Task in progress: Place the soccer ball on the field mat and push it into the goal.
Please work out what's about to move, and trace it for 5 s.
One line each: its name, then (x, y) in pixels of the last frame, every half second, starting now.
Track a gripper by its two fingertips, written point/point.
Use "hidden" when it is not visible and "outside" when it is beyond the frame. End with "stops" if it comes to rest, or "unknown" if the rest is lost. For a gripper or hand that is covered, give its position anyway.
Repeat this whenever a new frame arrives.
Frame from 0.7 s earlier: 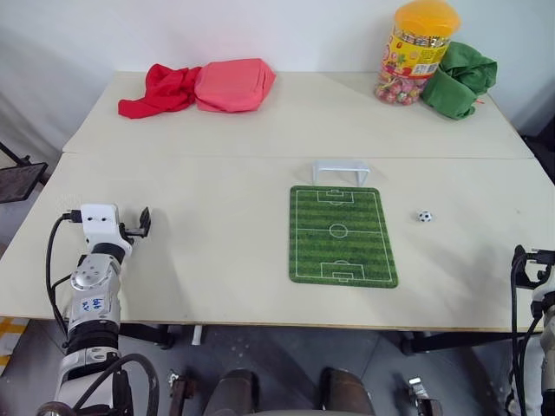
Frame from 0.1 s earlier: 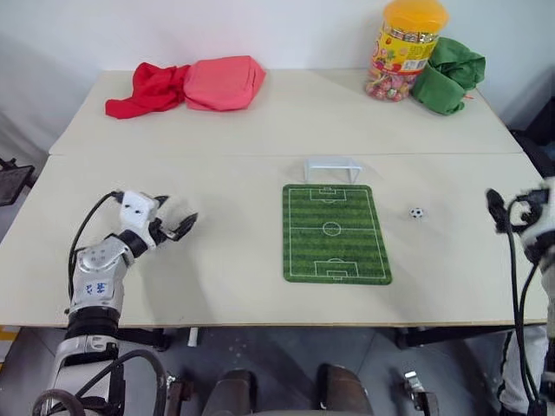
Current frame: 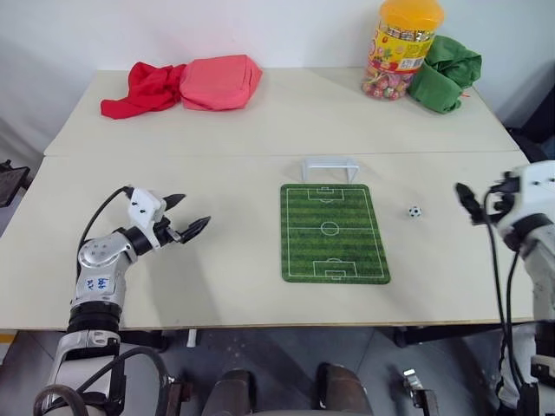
small soccer ball: (415, 211) (415, 206) (415, 200) (400, 195) (349, 240) (331, 260) (333, 263) (333, 263) (336, 264) (339, 264) (342, 251)
left gripper: (186, 195)/(211, 217) (193, 209)/(211, 236) (200, 223)/(211, 256) (208, 233)/(212, 271) (216, 241)/(218, 280) (219, 244)/(221, 283) (219, 243)/(221, 283) (220, 242)/(223, 281) (223, 239)/(226, 278) (226, 236)/(229, 275) (226, 232)/(229, 271)
right gripper: (457, 183)/(503, 178) (437, 188)/(470, 182) (417, 194)/(437, 186) (387, 198)/(396, 188) (338, 246)/(341, 233) (321, 267)/(321, 254) (324, 271)/(323, 257) (323, 276)/(323, 256) (329, 270)/(328, 256) (334, 263)/(334, 257) (343, 262)/(343, 259)

